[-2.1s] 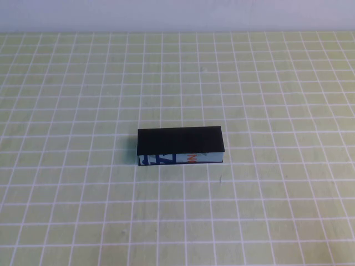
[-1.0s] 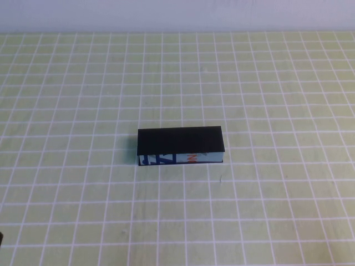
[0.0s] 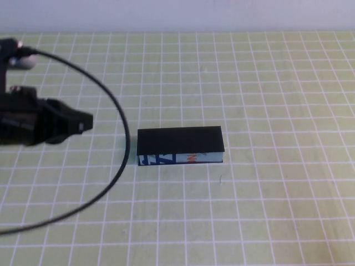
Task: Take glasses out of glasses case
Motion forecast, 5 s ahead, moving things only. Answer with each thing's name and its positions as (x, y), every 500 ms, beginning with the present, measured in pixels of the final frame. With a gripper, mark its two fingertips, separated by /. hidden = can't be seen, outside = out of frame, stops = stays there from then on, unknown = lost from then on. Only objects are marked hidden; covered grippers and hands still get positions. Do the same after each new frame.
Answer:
robot's left gripper: (87, 124)/(87, 124) (145, 93)/(145, 93) (169, 99)/(169, 99) (168, 123)/(168, 123) (167, 127)/(167, 127) (167, 131)/(167, 131) (167, 131)/(167, 131) (167, 131)/(167, 131) (168, 132)/(168, 132) (168, 132)/(168, 132) (154, 104)/(154, 104)
robot's right gripper: outside outside outside outside (326, 127)/(326, 127) (201, 148)/(201, 148) (193, 165)/(193, 151) (190, 159)/(191, 145) (190, 158)/(190, 144) (189, 150)/(189, 145) (186, 133)/(186, 132)

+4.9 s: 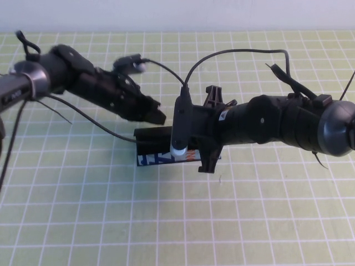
black glasses case with blue printed side: (178, 144) (177, 142) (176, 140) (176, 140) (176, 140) (176, 136) (177, 131) (177, 141) (177, 133) (177, 137) (177, 137)
robot's left gripper: (164, 121)/(164, 121) (132, 105)/(132, 105) (149, 135)/(149, 135) (151, 128)/(151, 128) (151, 128)/(151, 128) (150, 133)/(150, 133) (151, 143)/(151, 143) (153, 145)/(153, 145) (143, 116)/(143, 116) (145, 119)/(145, 119) (146, 119)/(146, 119)
robot's right gripper: (186, 134)/(186, 133) (185, 125)/(185, 124) (184, 120)/(184, 120) (181, 121)/(184, 114) (169, 134)/(170, 133) (182, 129)/(182, 129) (186, 108)/(187, 108) (193, 121)/(193, 121) (187, 121)/(187, 121) (177, 152)/(179, 143) (171, 145)/(173, 130)

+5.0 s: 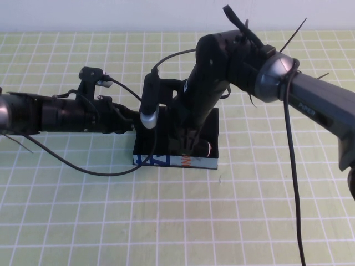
black-framed glasses: (178, 147) (178, 147) (178, 147) (178, 146) (178, 134) (203, 119) (267, 121) (268, 146) (260, 158) stops
robot's left gripper: (146, 119)/(146, 119) (147, 120)/(147, 120) (147, 120)/(147, 120) (149, 120)/(149, 120) (149, 116)/(149, 116) (137, 73)/(137, 73) (134, 76)/(134, 76) (134, 76)/(134, 76) (133, 75)/(133, 75) (118, 52)/(118, 52) (35, 128)/(35, 128)
robot's right gripper: (171, 145)/(173, 130) (174, 152)/(175, 137) (174, 150)/(175, 139) (176, 151)/(176, 147) (175, 141)/(176, 139) (179, 96)/(180, 95) (275, 98)/(277, 97) (261, 144)/(263, 144) (258, 146)/(272, 148) (311, 115)/(311, 115) outside

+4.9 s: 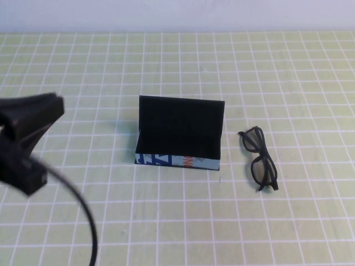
robot's left gripper: (59, 103)/(59, 103) outside outside (15, 236)/(15, 236) (22, 241)/(22, 241) (22, 242)/(22, 242) (23, 242)/(23, 242) (23, 242)/(23, 242) outside outside outside

